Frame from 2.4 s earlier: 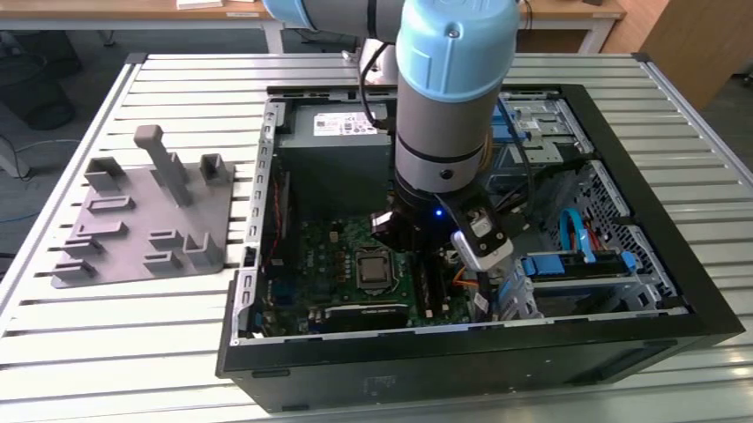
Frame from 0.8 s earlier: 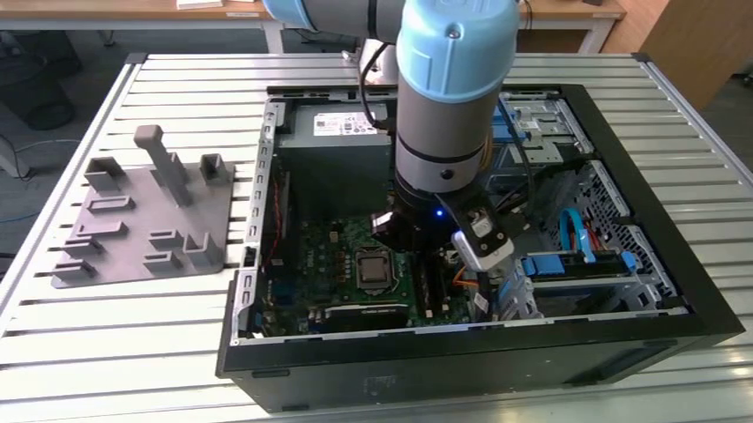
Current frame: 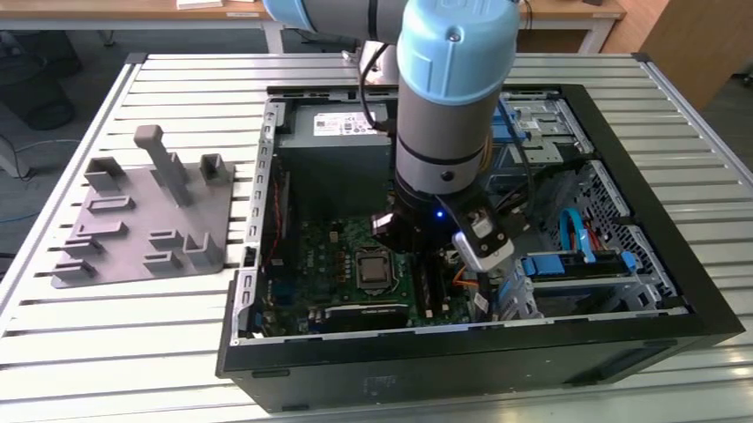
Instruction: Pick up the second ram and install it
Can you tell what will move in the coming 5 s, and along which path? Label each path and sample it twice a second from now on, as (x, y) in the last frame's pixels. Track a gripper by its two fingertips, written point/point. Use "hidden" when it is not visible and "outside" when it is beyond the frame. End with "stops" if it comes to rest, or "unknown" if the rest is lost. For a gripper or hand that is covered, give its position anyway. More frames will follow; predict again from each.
gripper: (424, 262)/(421, 262) (423, 263)/(420, 263) (424, 264)/(421, 264) (424, 264)/(421, 264) (429, 263)/(416, 264) (431, 255)/(418, 256) (430, 246)/(423, 246) (428, 242)/(428, 242) stops

